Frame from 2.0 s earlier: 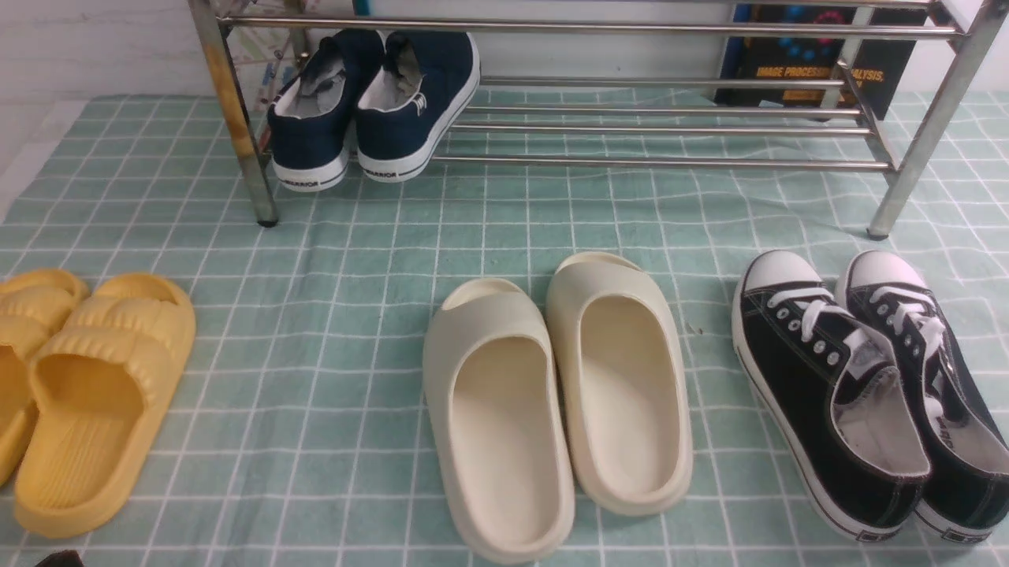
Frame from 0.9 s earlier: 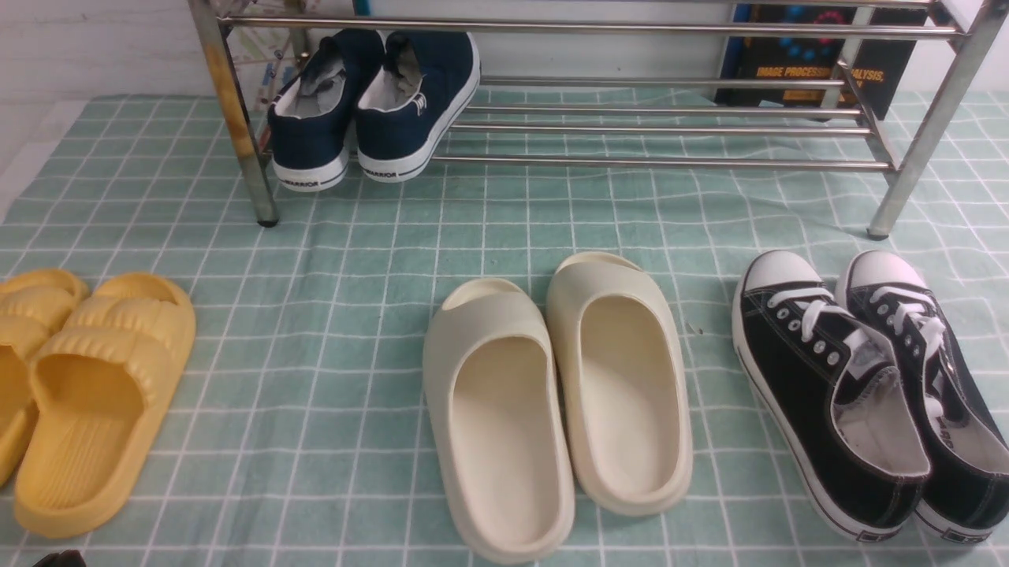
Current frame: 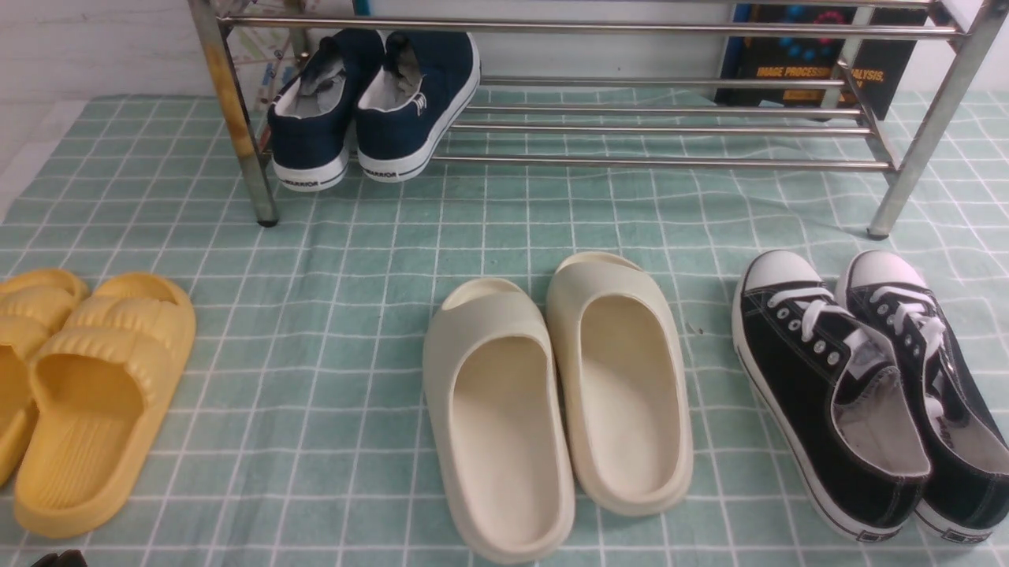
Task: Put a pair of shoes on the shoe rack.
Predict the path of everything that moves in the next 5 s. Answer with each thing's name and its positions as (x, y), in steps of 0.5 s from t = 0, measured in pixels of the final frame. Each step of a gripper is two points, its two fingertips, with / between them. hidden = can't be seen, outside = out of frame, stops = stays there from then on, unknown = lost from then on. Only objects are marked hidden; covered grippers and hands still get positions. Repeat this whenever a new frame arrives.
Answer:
black canvas sneaker: (829, 394) (829, 394) (829, 394) (810, 338) (778, 244) (746, 151) (739, 117) (736, 124) (736, 124) (733, 120) (722, 106)
robot's right gripper: outside (913, 443)/(952, 415) (808, 486)/(862, 459) (817, 394)/(819, 393) (761, 253)/(763, 252) (730, 196)/(732, 196) (717, 155)/(720, 154) (707, 131)/(731, 125) (747, 131)/(782, 120) (783, 217)/(783, 217) (754, 172)/(755, 172)

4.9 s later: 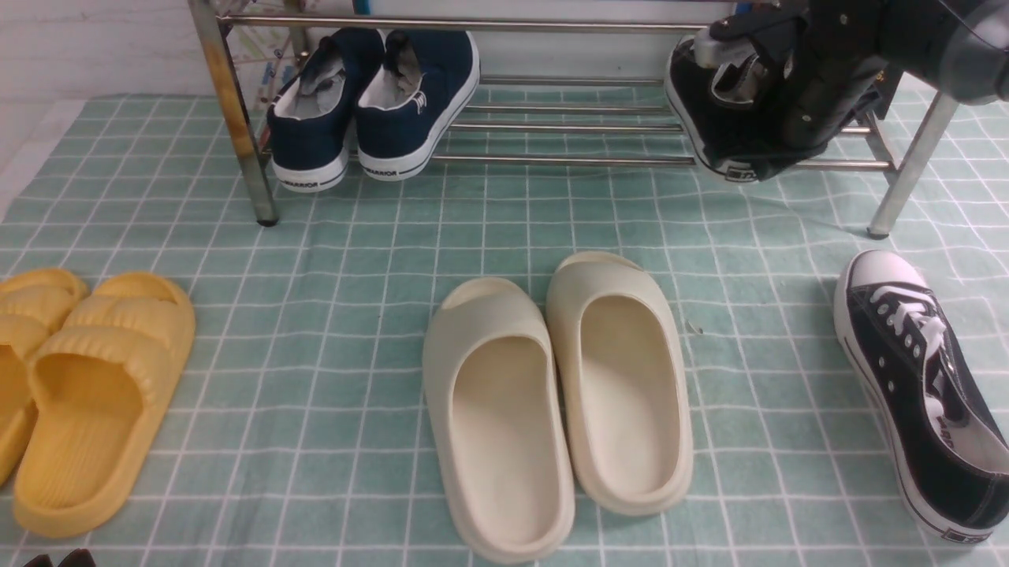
black canvas sneaker: (925, 394) (925, 394) (925, 394) (925, 394) (924, 298) (922, 178) (894, 183) (831, 146) (825, 125) stops
robot's right gripper: (755, 173)/(755, 173) (753, 193)/(790, 180) (832, 217)/(897, 196) (906, 467)/(973, 446) (936, 495)/(939, 494) (905, 289)/(908, 287) (877, 266)/(880, 265) (818, 218)/(820, 217) (811, 181)/(814, 180) (789, 166)/(819, 153) (839, 99)/(878, 87)

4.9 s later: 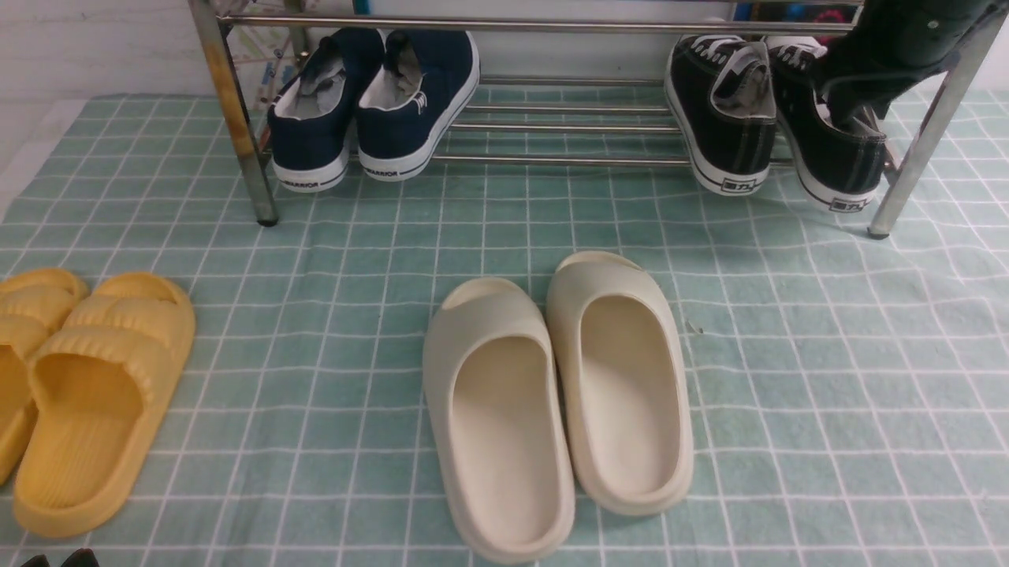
robot's right gripper: (827, 119)/(867, 103) (886, 203)/(889, 202) (860, 195)/(860, 195) (857, 188)/(877, 183) (854, 94)/(898, 87) outside outside outside outside outside outside

